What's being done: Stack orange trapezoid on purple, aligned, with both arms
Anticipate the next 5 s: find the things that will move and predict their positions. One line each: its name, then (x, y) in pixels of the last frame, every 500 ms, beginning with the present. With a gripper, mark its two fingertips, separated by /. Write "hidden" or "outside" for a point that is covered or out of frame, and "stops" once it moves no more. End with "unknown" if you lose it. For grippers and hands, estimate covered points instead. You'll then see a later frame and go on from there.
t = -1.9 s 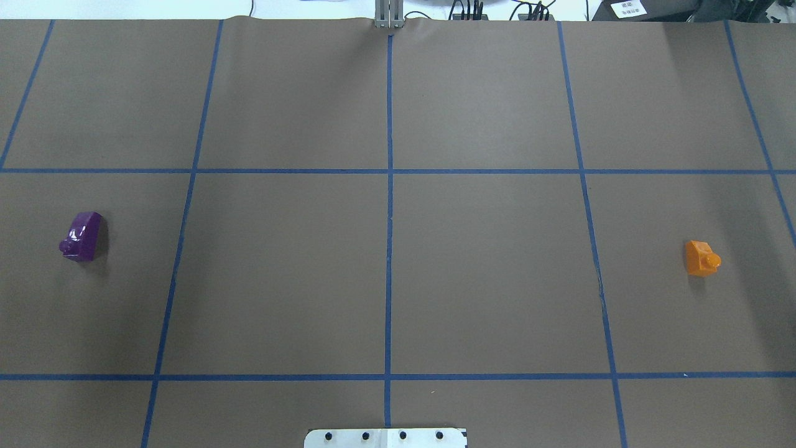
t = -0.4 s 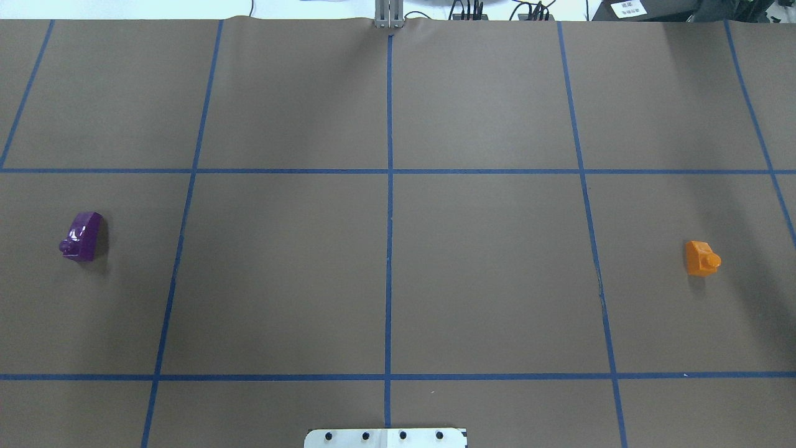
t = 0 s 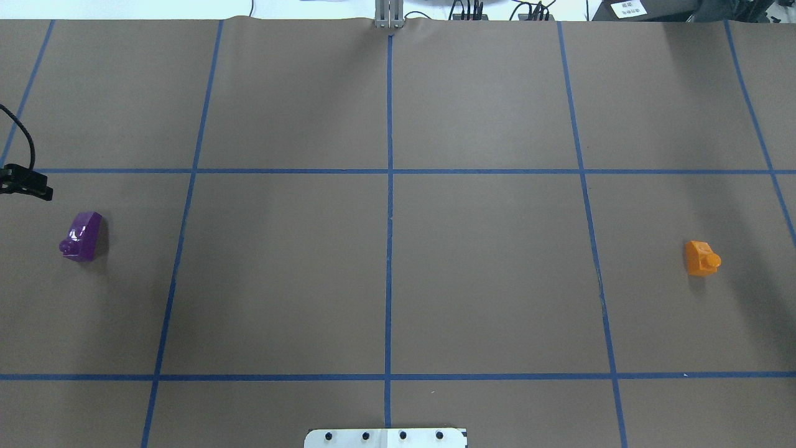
purple trapezoid block: (82, 236) (82, 236) (82, 236) (82, 236) (102, 225) (201, 201) (307, 186) (376, 182) (385, 192) (390, 199) (391, 200)
robot's left gripper: outside/(49, 196) (37, 225)/(86, 227) (49, 235)/(96, 238) (67, 242)/(87, 243) (83, 237)/(101, 239) (183, 202)/(200, 205) (308, 185)/(325, 190) (369, 180)/(384, 186) (377, 194)/(393, 200) (380, 198)/(395, 204) (374, 183)/(406, 194)

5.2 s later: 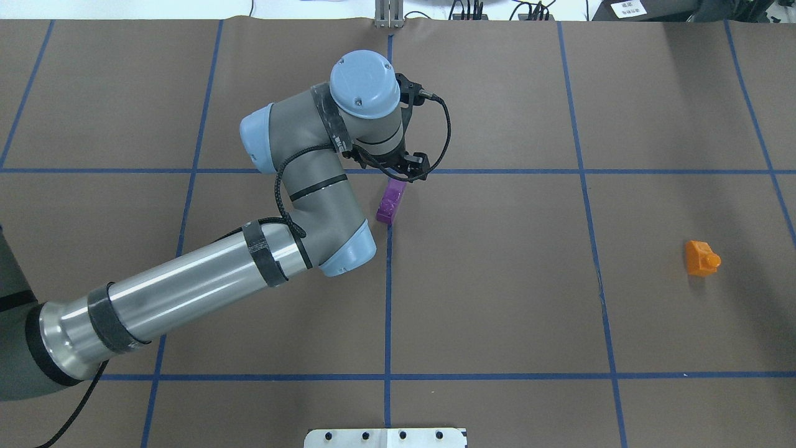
orange trapezoid block: (701, 259) (701, 259) (701, 259) (701, 259) (701, 259) (699, 258) (657, 230) (576, 187) (482, 183) (429, 185) (385, 189)
robot's left gripper: (367, 164)/(408, 176) (343, 130)/(390, 142) (283, 122)/(332, 135) (259, 122)/(308, 136) (256, 123)/(305, 137) (253, 126)/(302, 140) (209, 123)/(258, 139) (140, 107)/(189, 125) (69, 103)/(118, 123) (36, 108)/(84, 128) (35, 110)/(83, 131)
robot's right gripper: outside (730, 178)/(775, 183) (705, 223)/(749, 230) (687, 252)/(732, 254) (682, 263)/(724, 264) (687, 264)/(706, 264) (648, 239)/(664, 241) (564, 186)/(581, 189) (452, 188)/(471, 191) (387, 191)/(404, 196) (378, 191)/(393, 198)

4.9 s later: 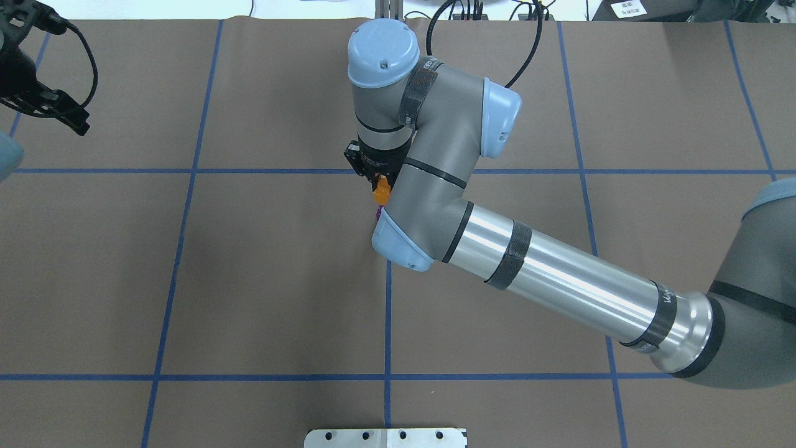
robot's left gripper: (35, 110)/(83, 131) (35, 111)/(83, 131) (35, 112)/(83, 132) (35, 112)/(83, 132) (35, 113)/(83, 133) (36, 113)/(84, 133) (36, 112)/(84, 133) (25, 107)/(74, 127) outside/(28, 110) outside outside
robot's right gripper: (378, 190)/(393, 197) (378, 195)/(394, 202) (376, 195)/(392, 202) (378, 197)/(393, 204) (377, 200)/(392, 207) (376, 201)/(391, 207) (366, 193)/(396, 205) (394, 153)/(440, 173) (542, 139)/(591, 150) (688, 147)/(737, 150) (782, 163)/outside

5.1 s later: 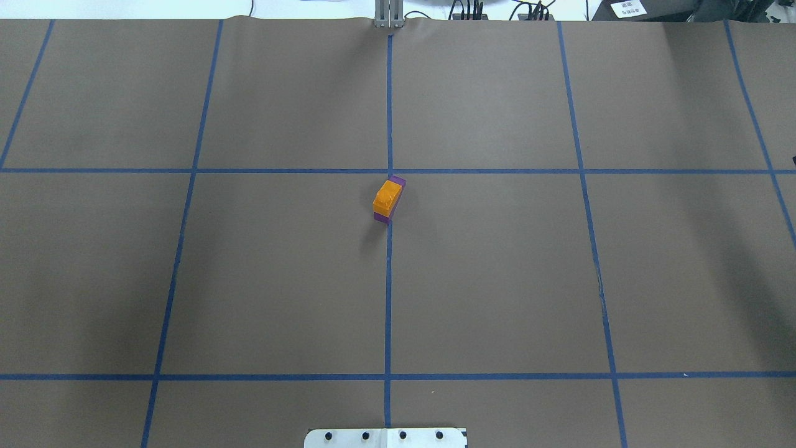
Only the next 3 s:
robot's right gripper: (795, 166)/outside outside outside outside outside outside outside

